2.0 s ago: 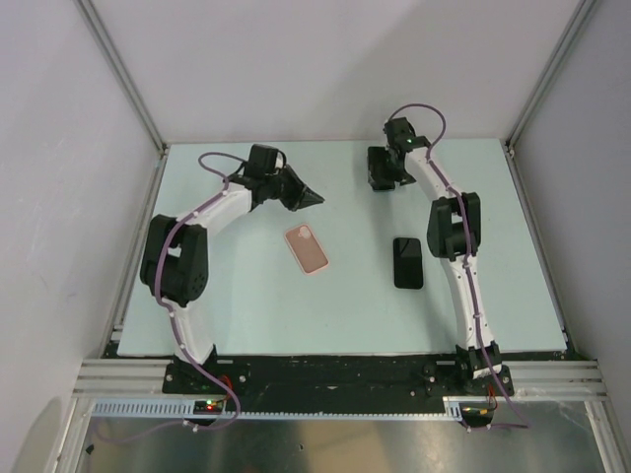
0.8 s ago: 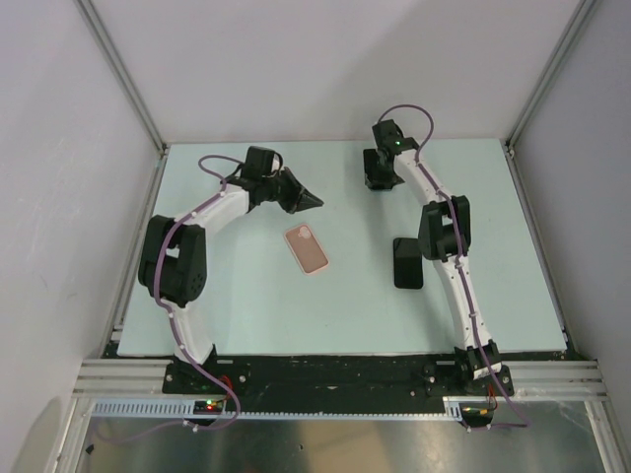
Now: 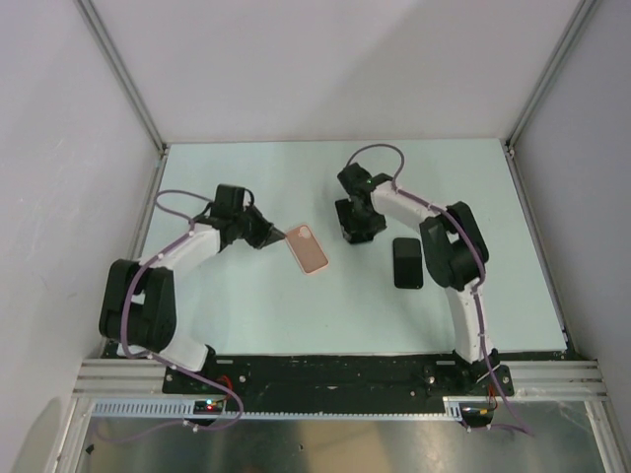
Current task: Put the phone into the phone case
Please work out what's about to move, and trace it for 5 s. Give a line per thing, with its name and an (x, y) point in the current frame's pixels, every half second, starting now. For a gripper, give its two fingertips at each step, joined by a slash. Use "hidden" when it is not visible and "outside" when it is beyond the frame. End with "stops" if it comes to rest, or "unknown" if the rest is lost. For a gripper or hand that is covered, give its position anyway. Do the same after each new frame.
black phone: (356, 221) (357, 231) (359, 242) (358, 244) (356, 246) (348, 242) (326, 240) (313, 245) (313, 251) stops
robot's left gripper: (284, 235)/(284, 235) (269, 253)/(269, 253) (269, 252)/(269, 252) (269, 252)/(269, 252) (268, 255)/(268, 255) (270, 254)/(270, 254) (270, 254)/(270, 254) (269, 251)/(269, 251) (269, 250)/(269, 250) (269, 247)/(269, 247) (270, 231)/(270, 231)
robot's right gripper: (351, 239)/(374, 234) (351, 258)/(377, 251) (346, 250)/(374, 243) (346, 249)/(373, 242) (348, 249)/(368, 243) (340, 247)/(361, 242) (312, 234)/(332, 227) (307, 255)/(326, 246) (304, 254)/(323, 244) (304, 256)/(322, 246) (297, 257)/(322, 244)

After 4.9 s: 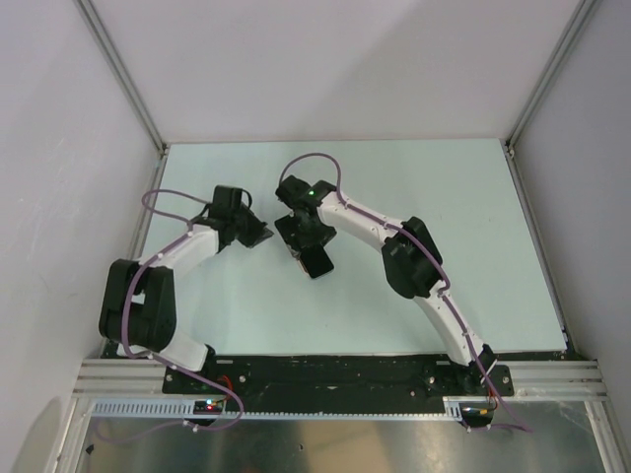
black phone: (312, 253) (312, 253) (312, 254) (314, 259) (323, 275) (325, 280) stops
pink phone case: (309, 250) (309, 250) (309, 251) (311, 257) (318, 273) (320, 278) stops
robot's left gripper: (270, 233)/(270, 233) (274, 209)/(274, 209) (289, 218)/(289, 218) (296, 232)/(296, 232) (297, 254)/(297, 254) stops
robot's right gripper: (298, 257)/(322, 245) (312, 248)/(337, 239) (344, 257)/(353, 256) (336, 263)/(341, 263) (332, 244)/(344, 242) (318, 272)/(339, 257) (314, 285)/(334, 266) (313, 286)/(332, 266) (316, 283)/(333, 265) (313, 279)/(327, 264) (311, 265)/(333, 249)

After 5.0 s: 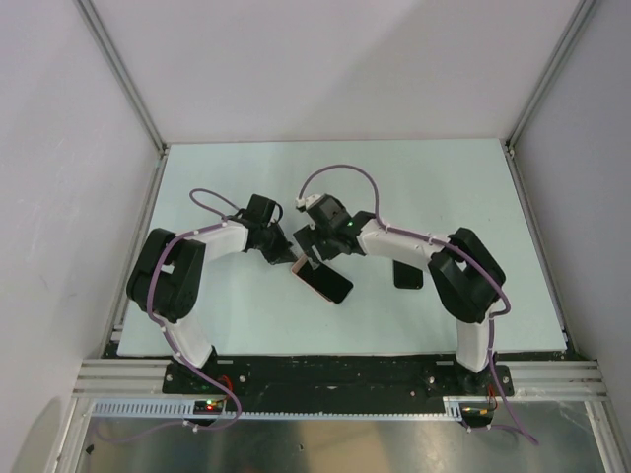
robot's left gripper: (296, 259)/(296, 259) (297, 258)/(297, 258) (299, 258)/(299, 258) (298, 259)/(298, 259) (296, 264)/(296, 264) (299, 266)/(299, 266) stops
robot's right gripper: (312, 261)/(334, 247) (351, 264)/(366, 263) (347, 295)/(365, 296) (343, 294)/(356, 296) (341, 293)/(349, 295) (341, 295)/(344, 296) (341, 298)/(349, 303) (348, 296)/(352, 297) (351, 304)/(351, 304) stops

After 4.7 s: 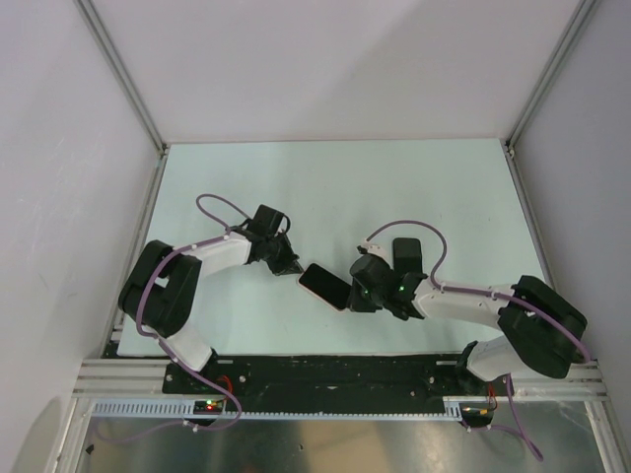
black phone: (327, 287) (327, 287) (327, 287) (327, 287) (327, 287) (326, 287) (319, 290) stops
robot's left gripper: (302, 270)/(302, 270) (302, 270)/(302, 270) (302, 270)/(302, 270) (296, 263)/(297, 263) (295, 289)/(295, 289) (302, 290)/(302, 290) (297, 263)/(297, 263) (291, 272)/(291, 272) (297, 282)/(297, 282) (297, 282)/(297, 282) (294, 287)/(294, 287)
robot's right gripper: (348, 304)/(348, 304) (347, 305)/(347, 305) (345, 305)/(346, 305) (352, 259)/(356, 259) (349, 269)/(353, 268) (345, 280)/(348, 279) (334, 299)/(337, 299) (342, 293)/(346, 293) (332, 303)/(335, 303) (332, 310)/(335, 310) (331, 310)/(333, 310)

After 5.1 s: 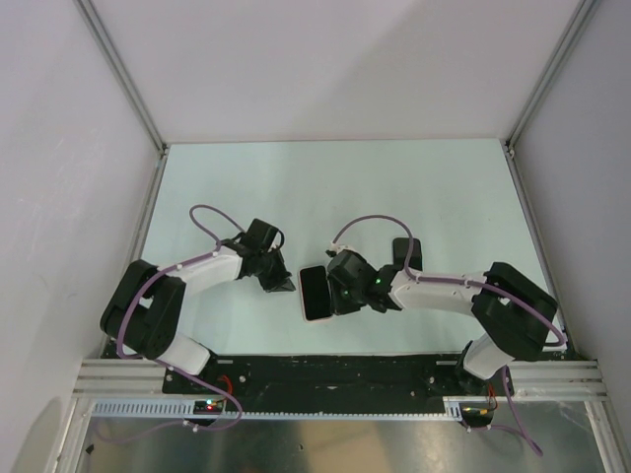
robot's left gripper: (294, 288)/(294, 288) (294, 288)/(294, 288) (294, 286)/(294, 286) (295, 268)/(295, 268) stops
robot's right gripper: (331, 310)/(332, 310) (330, 311)/(332, 311) (329, 311)/(332, 310) (324, 272)/(331, 270) (322, 260)/(325, 259) (324, 266)/(326, 265) (324, 266)/(324, 266) stops

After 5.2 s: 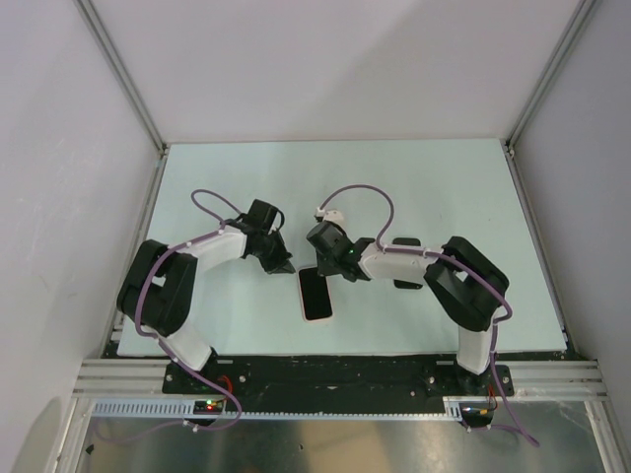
robot's left gripper: (293, 270)/(293, 270) (294, 270)/(294, 270) (295, 269)/(295, 269) (295, 270)/(295, 270) (295, 270)/(295, 270) (295, 270)/(295, 270) (295, 270)/(295, 270) (295, 270)/(295, 270) (296, 271)/(296, 271) (296, 284)/(296, 284) (297, 290)/(297, 290)
robot's right gripper: (323, 270)/(324, 270) (319, 268)/(323, 267) (318, 268)/(329, 265) (322, 273)/(332, 271) (321, 273)/(328, 272) (322, 272)/(327, 271) (322, 273)/(326, 273) (323, 274)/(326, 273) (323, 268)/(339, 266) (340, 315)/(353, 312) (336, 315)/(346, 314)

